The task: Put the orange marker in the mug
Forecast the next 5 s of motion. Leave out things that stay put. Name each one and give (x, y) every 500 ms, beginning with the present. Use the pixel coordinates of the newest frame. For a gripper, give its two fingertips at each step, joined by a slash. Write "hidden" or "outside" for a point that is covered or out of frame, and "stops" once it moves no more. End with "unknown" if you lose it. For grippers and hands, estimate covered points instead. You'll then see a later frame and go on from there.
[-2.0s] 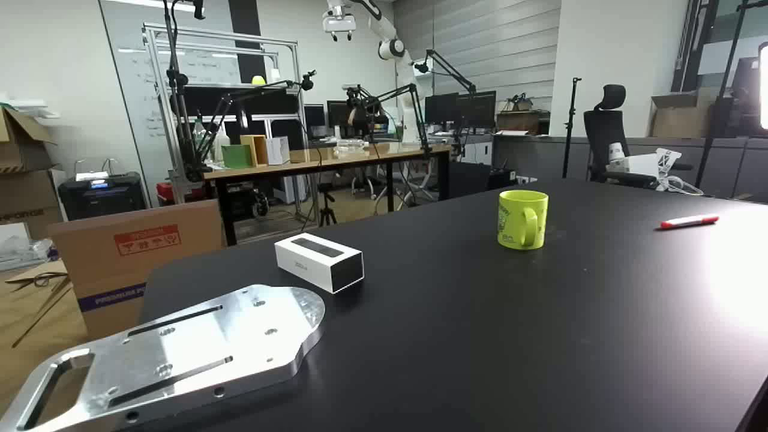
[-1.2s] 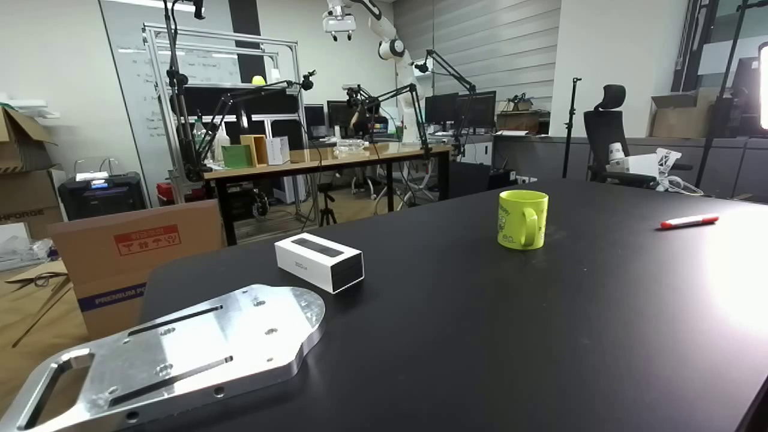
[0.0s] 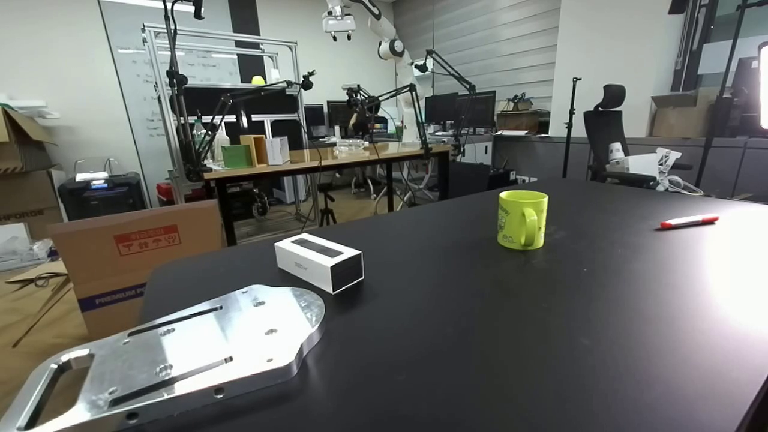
gripper: (676, 12)/outside (716, 47)/(758, 30) (705, 55)/(742, 52) (704, 54)/(740, 52) (685, 99)/(712, 104) (672, 151)/(704, 159) (672, 177)/(712, 185) (672, 178)/(713, 186) (661, 187)/(701, 198) (665, 206)/(706, 218) (670, 216)/(704, 227)

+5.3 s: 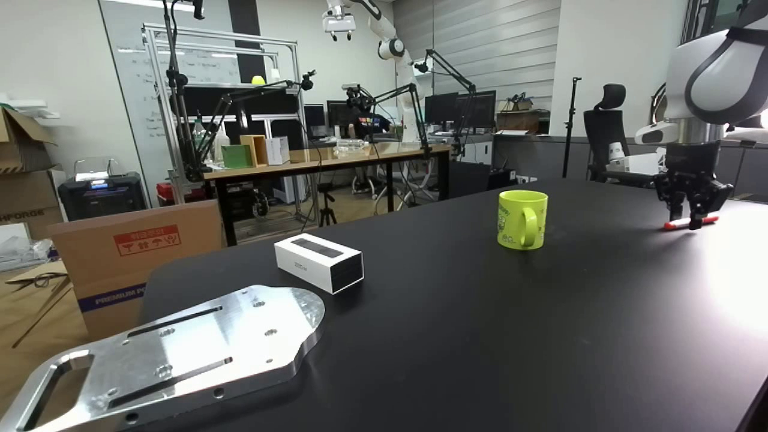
orange marker: (691, 222) (687, 218) (669, 207) (619, 175) (602, 145) (604, 137) (601, 139) (589, 144) (562, 156) (535, 168) (515, 176)
gripper: (675, 220)/(694, 227) (682, 221)/(690, 224) (653, 206)/(660, 209) (605, 173)/(613, 175) (596, 132)/(607, 134) (597, 130)/(609, 130) (598, 129)/(609, 130) (581, 133)/(593, 133) (539, 135)/(550, 137) (514, 153)/(525, 155) (510, 176)/(520, 177)

